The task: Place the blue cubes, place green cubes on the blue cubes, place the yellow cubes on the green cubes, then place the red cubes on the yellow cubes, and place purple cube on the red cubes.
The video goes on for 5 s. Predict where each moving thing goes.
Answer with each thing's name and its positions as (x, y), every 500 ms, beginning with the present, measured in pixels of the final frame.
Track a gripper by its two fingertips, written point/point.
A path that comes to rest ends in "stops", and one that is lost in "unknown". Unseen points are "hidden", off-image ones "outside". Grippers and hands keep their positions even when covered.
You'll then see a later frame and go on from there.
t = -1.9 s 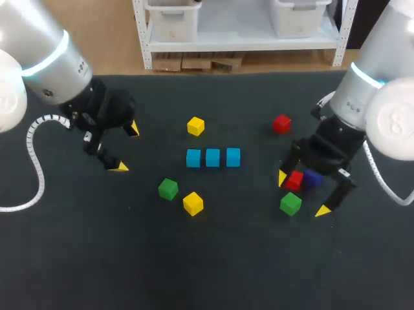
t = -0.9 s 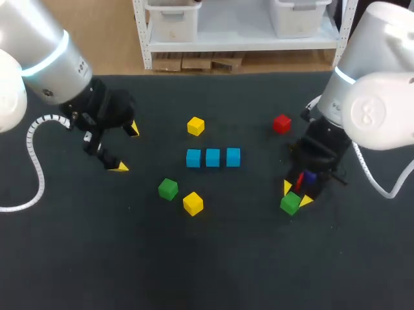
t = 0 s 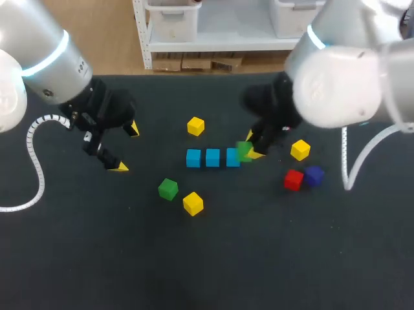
green cube: (245, 151) (230, 148) (224, 147) stops
robot's left gripper: (135, 136)/(124, 168) (135, 136)/(124, 168) (135, 136)/(124, 168) (135, 136)/(124, 168) (135, 136)/(124, 168) (135, 136)/(124, 168) (135, 136)/(124, 168) (135, 136)/(124, 168) (135, 136)/(124, 168) (135, 136)/(124, 168) (153, 154)/(131, 186)
robot's right gripper: (251, 156)/(250, 146) (237, 153)/(237, 143) (230, 151)/(230, 142) (230, 153)/(231, 143) (230, 152)/(231, 143) (230, 152)/(230, 143) (229, 156)/(230, 139) (237, 152)/(238, 125) (278, 158)/(277, 130) (299, 170)/(296, 140) (298, 170)/(296, 139)

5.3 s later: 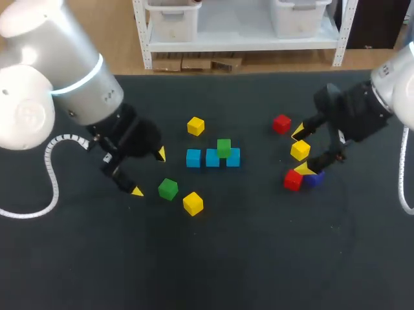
green cube: (168, 189) (168, 189) (168, 189) (169, 178) (174, 157) (185, 148) (197, 148) (202, 148) stops
robot's left gripper: (162, 161)/(141, 192) (174, 167)/(153, 197) (176, 172)/(158, 196) (170, 176)/(163, 186) (175, 144)/(169, 155) (183, 139)/(180, 150) (196, 139)/(193, 150) (201, 140)/(198, 150) stops

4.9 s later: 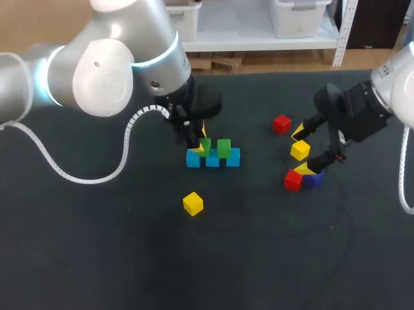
robot's left gripper: (202, 139)/(200, 149) (201, 140)/(199, 150) (200, 140)/(199, 150) (202, 140)/(200, 150) (201, 140)/(199, 150) (203, 135)/(199, 155) (199, 122)/(193, 152) (184, 124)/(170, 154) (177, 145)/(150, 176) (186, 171)/(153, 198) (205, 183)/(173, 208)

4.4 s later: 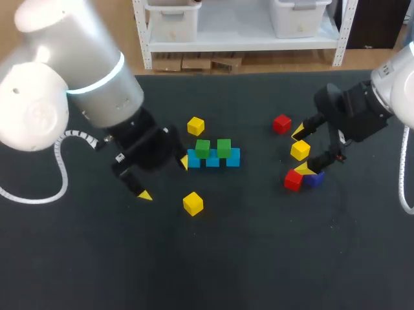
yellow cube: (193, 204) (193, 204) (193, 204) (193, 204) (193, 187) (196, 165) (205, 139) (214, 133) (217, 134) (215, 136) (214, 138)
robot's left gripper: (184, 167)/(151, 195) (202, 181)/(169, 207) (209, 187)/(177, 211) (209, 194)/(184, 212) (200, 196)/(190, 204) (200, 157)/(192, 166) (211, 129)/(206, 139) (215, 125)/(213, 135) (220, 127)/(218, 136) (217, 128)/(216, 137) (216, 130)/(215, 139)

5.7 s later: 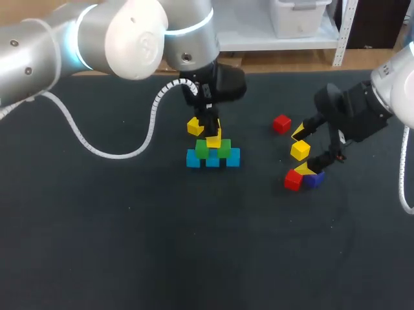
robot's left gripper: (216, 130)/(215, 139) (215, 130)/(214, 139) (215, 130)/(214, 139) (216, 131)/(215, 140) (216, 131)/(215, 140) (216, 129)/(215, 142) (215, 110)/(211, 138) (190, 98)/(186, 128) (189, 97)/(173, 126) (195, 102)/(178, 128) (202, 104)/(185, 129)

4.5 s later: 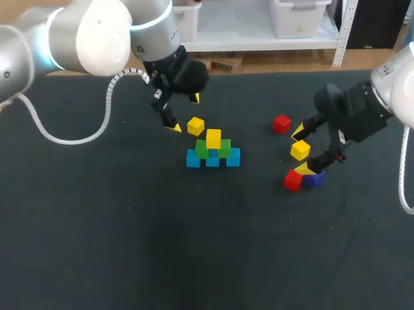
yellow cube: (196, 126) (196, 126) (196, 126) (196, 126) (193, 124) (184, 117) (179, 121) (177, 131) (183, 134) (191, 136) (193, 136)
robot's left gripper: (195, 102)/(178, 128) (202, 104)/(185, 129) (203, 108)/(186, 132) (203, 114)/(189, 131) (196, 121)/(191, 128) (183, 110)/(178, 118) (178, 112)/(175, 121) (174, 124)/(171, 134) (181, 127)/(179, 137) (190, 129)/(187, 139) (193, 130)/(191, 140)

